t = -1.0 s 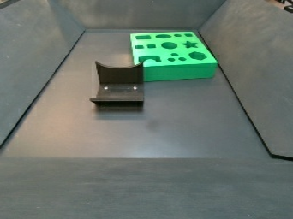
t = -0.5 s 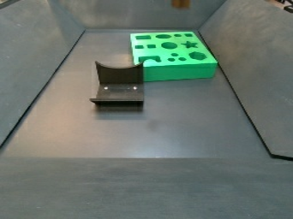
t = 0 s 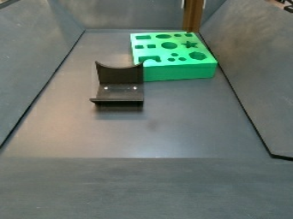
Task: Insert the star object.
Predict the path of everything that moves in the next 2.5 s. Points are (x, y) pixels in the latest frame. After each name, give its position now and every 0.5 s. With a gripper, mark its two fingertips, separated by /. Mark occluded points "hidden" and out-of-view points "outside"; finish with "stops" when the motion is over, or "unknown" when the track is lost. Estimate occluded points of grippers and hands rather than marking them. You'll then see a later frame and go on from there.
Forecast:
brown star-shaped peg: (193, 14) (190, 27) (191, 29) (191, 29) (190, 29) (190, 31)
robot gripper: (182, 8)/(204, 9) (180, 23)/(201, 24) (181, 24)/(201, 25) (181, 25)/(201, 25) (180, 25)/(200, 26) (180, 28)/(200, 29)

